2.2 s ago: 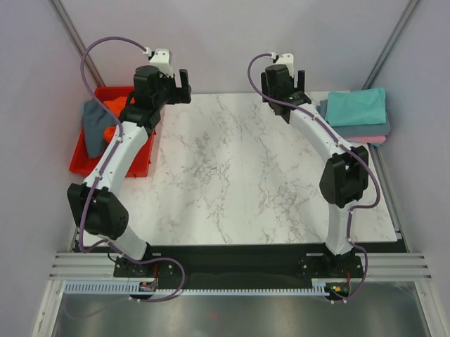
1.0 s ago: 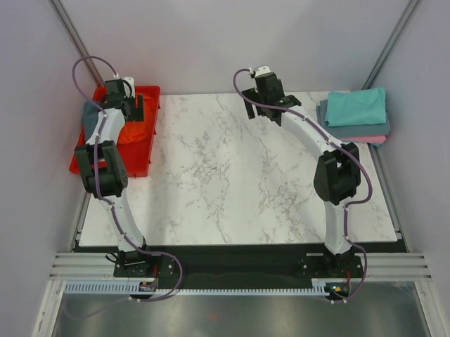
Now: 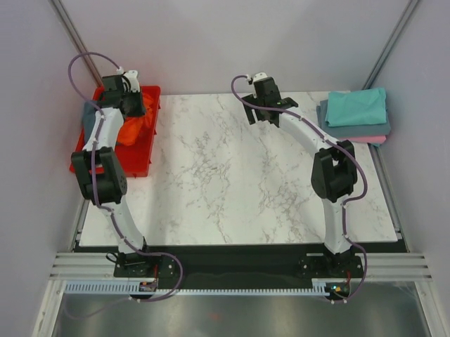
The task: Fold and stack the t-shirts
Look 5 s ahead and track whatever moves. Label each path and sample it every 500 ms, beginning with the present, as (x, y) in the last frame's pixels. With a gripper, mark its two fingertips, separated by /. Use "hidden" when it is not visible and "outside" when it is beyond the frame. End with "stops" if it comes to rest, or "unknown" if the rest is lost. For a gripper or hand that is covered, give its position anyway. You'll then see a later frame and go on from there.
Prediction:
orange t-shirt: (131, 121) (183, 124) (220, 85) (245, 153) (245, 154) (245, 155) (245, 155) (244, 153) (247, 136) (261, 86) (249, 106)
robot's left gripper: (147, 111)/(147, 111) (194, 105)/(194, 105) (213, 22)/(216, 24) (194, 126)/(213, 133) (180, 132)/(199, 137) (182, 132)/(200, 137) (182, 129)/(201, 133) (182, 129)/(201, 133) (176, 126)/(195, 129) (178, 123)/(196, 126) (188, 122)/(205, 127)
robot's right gripper: (253, 117)/(272, 110) (250, 112)/(270, 105) (259, 98)/(280, 92) (279, 97)/(300, 93) (242, 139)/(253, 132) (227, 141)/(234, 132) (223, 157)/(230, 149) (225, 152)/(225, 152) (237, 81)/(237, 81) outside (265, 28)/(265, 28)

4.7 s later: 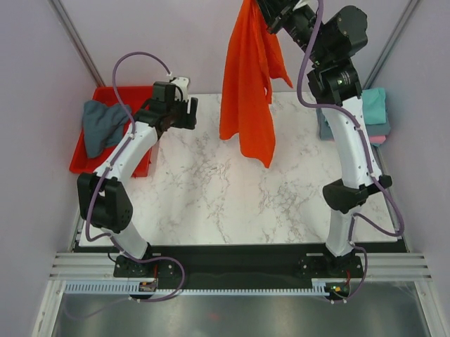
orange t-shirt: (251, 79) (248, 120) (247, 132) (246, 132) (246, 132) (250, 131) (276, 114) (264, 153) (256, 180) (249, 180) (247, 170)
robot's left gripper: (177, 118)/(196, 121) (211, 143)/(226, 152) (221, 173)/(234, 182) (217, 183)/(229, 192) (218, 190)/(223, 195) (214, 185)/(214, 185) (199, 123)/(199, 123) (168, 103)/(168, 103) (196, 145)/(196, 145) (196, 115)/(196, 115) (206, 128)/(206, 128)
robot's right gripper: outside (275, 58)/(275, 58) (288, 82)/(288, 82) (287, 79)/(287, 79) (288, 80)/(288, 80) (289, 84)/(289, 84) (311, 59)/(311, 59) (339, 91)/(339, 91) (297, 149)/(297, 149) (296, 130)/(308, 126) (303, 169)/(308, 162)

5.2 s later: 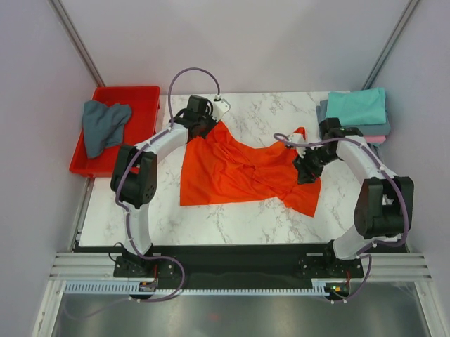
orange t-shirt: (247, 171) (247, 171) (247, 171) (247, 171) (247, 171) (247, 171) (247, 171) (249, 169) (250, 160) (246, 133) (269, 131)
robot's left gripper: (207, 128)/(207, 128) (207, 129)/(207, 129) (206, 129)/(206, 129) (205, 131)/(205, 131) (204, 132)/(204, 132) (203, 134)/(203, 134) (202, 134)/(202, 134) (202, 124)/(202, 124) (194, 113)/(194, 113) (178, 85)/(178, 85) (144, 103)/(144, 103)
robot's right gripper: (297, 183)/(299, 176) (290, 192)/(291, 186) (290, 190)/(290, 184) (287, 191)/(286, 185) (286, 194)/(285, 187) (284, 191)/(284, 190) (283, 190)/(283, 190) (282, 130)/(282, 130) (284, 107)/(284, 107) (308, 63)/(308, 63) (362, 79)/(362, 79)

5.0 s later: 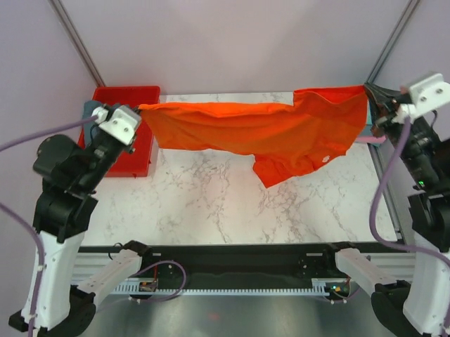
orange t-shirt: (271, 131) (222, 189) (172, 212) (210, 192) (258, 165) (251, 163) (247, 162) stops
robot's left gripper: (142, 106)/(142, 106) (134, 124)/(134, 124) (183, 158)/(183, 158) (257, 102)/(257, 102) (227, 96)/(227, 96) (185, 138)/(185, 138) (183, 145)/(183, 145) (185, 146)/(185, 146) stops
robot's right gripper: (366, 81)/(366, 81) (433, 98)/(433, 98) (293, 164)/(300, 158) (299, 147)/(308, 141) (293, 166)/(300, 161) (291, 176)/(296, 172) (283, 188)/(288, 188) (288, 187)/(293, 188) (287, 187)/(288, 187) (290, 181)/(290, 181) (288, 187)/(292, 190)

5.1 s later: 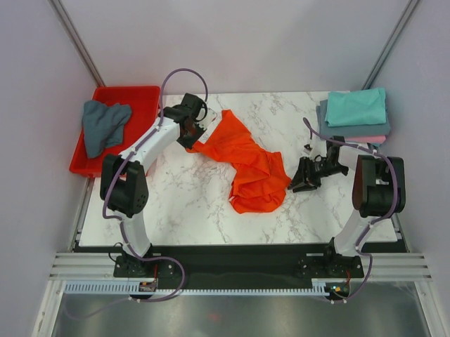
orange t-shirt: (247, 162) (247, 162) (247, 162) (247, 162) (254, 156) (284, 133) (278, 158) (273, 184) (267, 209) (256, 185) (248, 166)
robot's left gripper: (187, 147)/(187, 147) (187, 147)/(187, 147) (188, 147)/(188, 147) (189, 147)/(189, 147) (189, 143)/(189, 143) (189, 112)/(189, 112) (165, 122)/(165, 122) (168, 141)/(168, 141) (183, 163)/(183, 163) (187, 126)/(187, 126) (182, 116)/(182, 116)
robot's right gripper: (288, 187)/(292, 190) (285, 187)/(289, 190) (288, 181)/(291, 184) (289, 177)/(291, 180) (301, 157)/(301, 157) (353, 87)/(353, 87) (406, 117)/(406, 117) (404, 111)/(404, 111) (321, 122)/(321, 122) (297, 101)/(297, 101) (286, 95)/(286, 95)

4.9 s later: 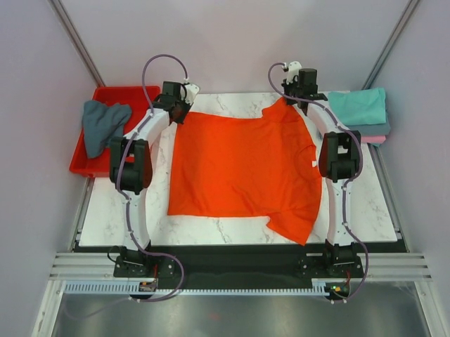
orange t-shirt: (248, 167) (247, 164) (246, 166) (247, 176) (247, 179) (246, 180) (245, 180) (245, 180) (245, 180) (251, 176) (252, 175)
robot's left gripper: (181, 117)/(181, 117) (181, 114)/(181, 114) (175, 122)/(175, 122) (172, 147)/(172, 147) (171, 153)/(171, 153) (169, 157)/(169, 157) (159, 137)/(179, 146) (167, 152)/(185, 160) (175, 154)/(192, 160) (177, 163)/(194, 170) (179, 163)/(196, 172)
robot's right gripper: (285, 97)/(285, 97) (294, 94)/(294, 94) (300, 101)/(300, 101) (301, 131)/(301, 131) (303, 143)/(303, 143) (299, 162)/(303, 160) (293, 145)/(300, 142) (286, 142)/(292, 140) (285, 144)/(290, 143) (292, 138)/(297, 137) (294, 136)/(299, 135)

